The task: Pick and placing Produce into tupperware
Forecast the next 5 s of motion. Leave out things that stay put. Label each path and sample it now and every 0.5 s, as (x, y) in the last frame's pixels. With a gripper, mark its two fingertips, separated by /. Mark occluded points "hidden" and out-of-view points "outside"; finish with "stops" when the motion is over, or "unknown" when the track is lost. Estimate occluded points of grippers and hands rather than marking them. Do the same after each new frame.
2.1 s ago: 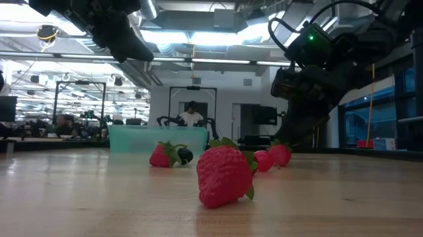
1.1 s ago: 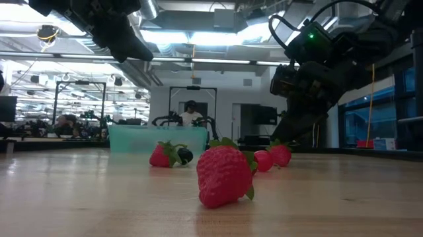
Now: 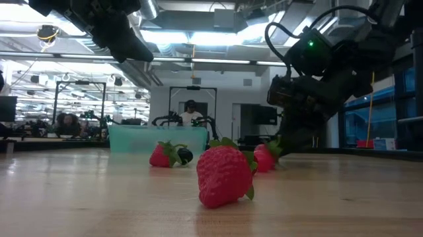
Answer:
red strawberry: (266, 155) (266, 155) (266, 155) (266, 155) (266, 155) (266, 155) (232, 111) (191, 40) (183, 69) (175, 98) (169, 123)
robot's right gripper: (267, 155)/(266, 159) (261, 138)/(259, 143) (267, 125)/(263, 130) (281, 137)/(276, 140) (277, 140)/(272, 143) (274, 144)/(270, 146) (241, 102)/(241, 102) (200, 34)/(200, 34) (172, 93)/(172, 93) (164, 104)/(164, 104) (173, 115)/(173, 115)

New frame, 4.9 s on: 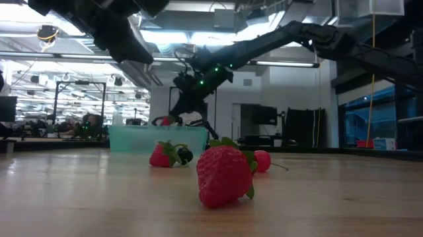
red strawberry: (168, 121) (172, 98) (184, 66) (165, 40) (154, 32) (151, 32) (152, 32) (152, 32) (152, 32) (155, 65) (160, 104)
robot's left gripper: (152, 63)/(152, 62) (162, 54)/(162, 54) (156, 51)/(161, 47) (155, 48)/(157, 40) (158, 44)/(157, 34) (160, 38)/(160, 27) (160, 35)/(160, 28) (160, 35)/(160, 29) (160, 37)/(161, 31) (157, 73)/(162, 68) (158, 110)/(165, 108)
robot's right gripper: (172, 112)/(172, 113) (174, 99)/(174, 99) (196, 58)/(196, 58) (170, 29)/(170, 30) (163, 19)/(163, 19) (162, 18)/(162, 18) (162, 18)/(162, 19) (162, 16)/(162, 19) outside/(186, 2) outside outside

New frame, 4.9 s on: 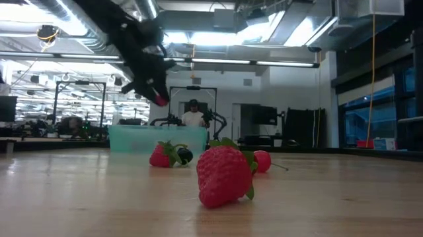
red strawberry: (161, 99) (159, 124) hidden hidden hidden hidden hidden hidden hidden hidden hidden
robot's left gripper: (161, 105)/(168, 102) (158, 130)/(165, 129) (149, 141)/(156, 141) (147, 139)/(158, 139) (158, 102)/(167, 96) (147, 64)/(151, 55) (143, 52)/(142, 43) (141, 56)/(139, 48) (143, 70)/(142, 63) (146, 69)/(145, 62) (146, 69)/(145, 62)
robot's right gripper: outside outside outside outside outside outside outside (284, 62)/(275, 71) (293, 103)/(283, 111) (289, 135)/(276, 139) (276, 170)/(264, 170)

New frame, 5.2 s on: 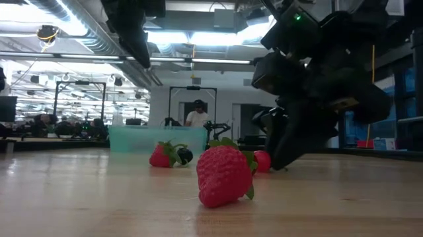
red cherry: (260, 161) (249, 155) (194, 55) (175, 85) (172, 115) hidden hidden hidden hidden hidden hidden
robot's left gripper: (148, 68)/(147, 61) (148, 68)/(147, 61) (128, 75)/(124, 70) (110, 79)/(104, 74) (108, 79)/(102, 74) (109, 79)/(103, 74) (109, 79)/(104, 74) (109, 79)/(104, 74) (109, 79)/(104, 74) (92, 78)/(85, 72) (90, 60)/(82, 51)
robot's right gripper: (274, 173)/(263, 173) (257, 162)/(257, 162) (202, 62)/(202, 62) (179, 86)/(179, 86) (175, 119)/(175, 119) (190, 132)/(190, 132) (191, 134)/(191, 134) (187, 133)/(188, 134) (183, 123)/(185, 127) (169, 92)/(169, 96) (202, 90)/(203, 94)

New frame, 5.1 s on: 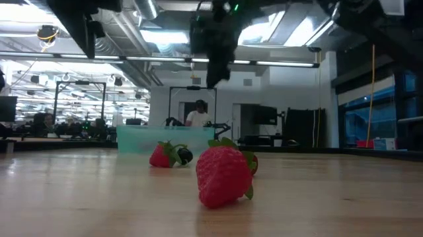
robot's left gripper: (91, 59)/(84, 50) (132, 104)/(132, 102) (147, 136)/(151, 136) (152, 138)/(156, 138) (157, 118)/(160, 117) (122, 77)/(122, 69) (111, 64)/(105, 54) (118, 61)/(112, 51) stops
robot's right gripper: (208, 84)/(208, 88) outside outside outside outside (285, 11)/(283, 15) (271, 76)/(268, 79) (241, 78)/(239, 82) (214, 119)/(210, 122) (178, 124)/(176, 129) (179, 156)/(181, 155)

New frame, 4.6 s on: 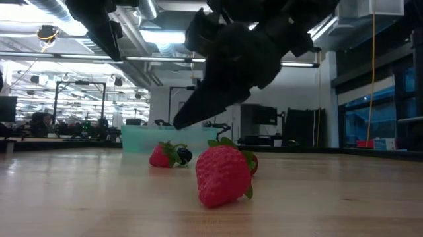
red strawberry: (164, 155) (164, 155) (164, 155) (164, 155) (164, 142) (174, 95) (188, 78) hidden hidden hidden hidden
robot's left gripper: (118, 61)/(113, 52) (118, 61)/(113, 52) (119, 61)/(113, 52) (119, 61)/(113, 52) (119, 61)/(113, 52) (119, 62)/(114, 54) (122, 63)/(118, 55) stops
robot's right gripper: (174, 121)/(174, 126) (179, 162)/(182, 160) (173, 152)/(176, 151) (173, 149)/(176, 148) (174, 147)/(174, 147) (184, 72)/(184, 72) (195, 83)/(195, 83) (191, 112)/(191, 112) (198, 126)/(198, 126) (196, 129)/(196, 129) (196, 138)/(196, 138)

